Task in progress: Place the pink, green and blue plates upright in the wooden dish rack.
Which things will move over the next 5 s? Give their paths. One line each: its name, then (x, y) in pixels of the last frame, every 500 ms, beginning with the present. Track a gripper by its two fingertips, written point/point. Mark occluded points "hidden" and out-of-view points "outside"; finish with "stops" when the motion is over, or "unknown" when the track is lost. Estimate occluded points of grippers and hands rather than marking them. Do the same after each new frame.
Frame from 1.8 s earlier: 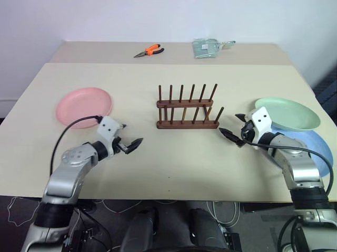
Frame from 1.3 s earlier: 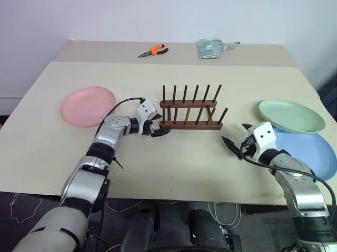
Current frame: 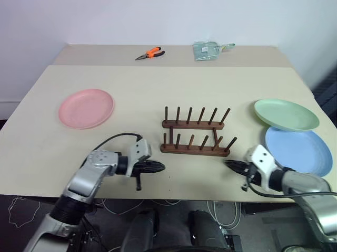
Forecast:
wooden dish rack: (195, 134) (192, 117) (191, 112) stops
pink plate: (86, 109) (86, 110) (84, 110) (86, 108) (105, 76) (175, 57) (207, 59) (228, 65) (234, 68) (229, 78) (225, 94)
left gripper: (165, 168)/(164, 166) (171, 137)/(169, 135) (100, 104)/(99, 109) (76, 110)/(77, 116) (85, 89)/(88, 94) (144, 65)/(142, 66) (164, 85)/(159, 83) (171, 116)/(164, 110) (175, 134)/(168, 126) (177, 141)/(170, 132) (177, 141)/(170, 132)
right gripper: (224, 163)/(225, 161) (212, 137)/(214, 136) (195, 147)/(205, 132) (186, 149)/(198, 130) (186, 128)/(200, 105) (187, 86)/(192, 82) (202, 74)/(206, 76) (221, 72)/(227, 72) (229, 72)/(235, 72) (225, 77)/(233, 77) (216, 85)/(240, 80)

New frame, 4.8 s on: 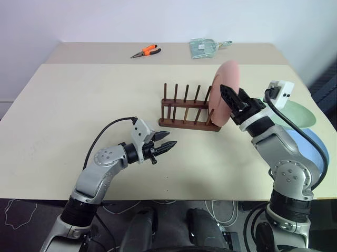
green plate: (283, 113) (286, 114) (288, 114) (307, 51) (283, 31) (225, 66) (206, 85) (203, 91) (202, 92) (200, 91) (199, 91)
blue plate: (295, 150) (298, 151) (299, 151) (300, 150) (300, 150) (300, 150) (299, 149) (300, 150) (299, 149) (306, 110) (295, 49)
left gripper: (177, 141)/(170, 132) (177, 142)/(170, 133) (177, 143)/(170, 134) (172, 140)/(164, 132) (163, 134)/(155, 127) (154, 130)/(146, 124) (156, 131)/(148, 125) (159, 132)/(150, 126) (163, 134)/(155, 127) (167, 135)/(159, 128) (165, 135)/(158, 127)
right gripper: (221, 85)/(230, 83) (239, 96)/(255, 94) (278, 113)/(280, 118) (296, 63)/(301, 65) (271, 41)/(279, 41) (221, 66)/(227, 66) (202, 78)/(214, 78) (236, 48)/(262, 41) (257, 95)/(277, 91) (267, 105)/(277, 101) (276, 43)/(285, 35)

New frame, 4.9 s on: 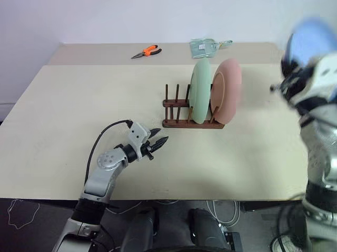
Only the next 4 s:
green plate: (200, 91) (199, 91) (199, 91) (199, 91) (210, 92) (211, 92) (209, 92) (203, 91) (202, 91)
blue plate: (318, 59) (220, 28) (174, 76) (175, 90) (173, 90) (173, 90) (174, 90) stops
left gripper: (168, 137)/(161, 129) (154, 131)/(146, 124) (146, 132)/(138, 126) (147, 133)/(139, 127) (148, 133)/(140, 127) (163, 144)/(156, 137) (170, 149)/(163, 140) (170, 151)/(164, 142) (150, 145)/(143, 138)
right gripper: (284, 58)/(292, 47) (240, 8)/(248, 9) (174, 51)/(179, 51) (170, 52)/(176, 51) (175, 35)/(199, 17) (216, 113)/(217, 110) (214, 111)/(215, 108) (214, 114)/(216, 112) (232, 136)/(233, 134)

